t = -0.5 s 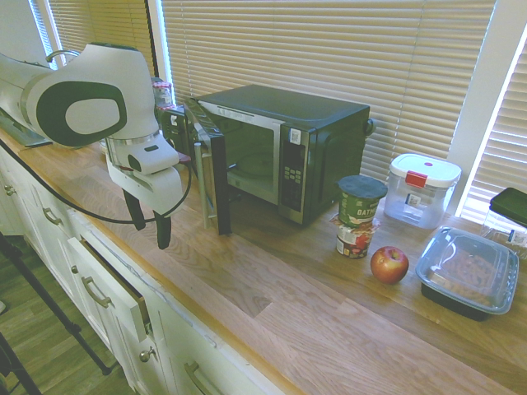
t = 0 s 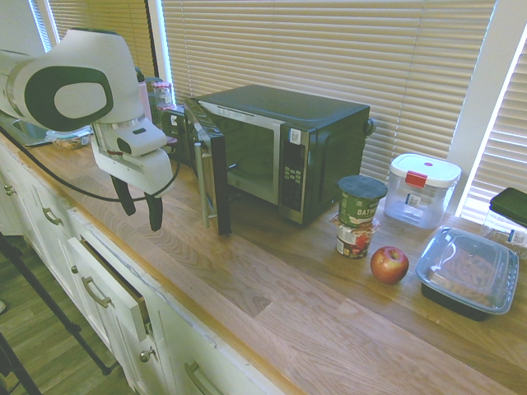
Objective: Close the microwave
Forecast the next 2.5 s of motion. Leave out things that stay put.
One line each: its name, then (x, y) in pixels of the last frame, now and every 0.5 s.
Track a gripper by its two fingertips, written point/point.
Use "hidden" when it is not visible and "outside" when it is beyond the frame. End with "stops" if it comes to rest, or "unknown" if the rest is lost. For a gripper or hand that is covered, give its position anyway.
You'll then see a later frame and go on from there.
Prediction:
black microwave door: (207, 163) (207, 163) (214, 161) (230, 156) stops
robot gripper: (131, 214)/(156, 230) (158, 182)/(182, 195) (190, 158)/(212, 169) (226, 148)/(246, 158) (228, 152)/(249, 162) (190, 175)/(212, 189)

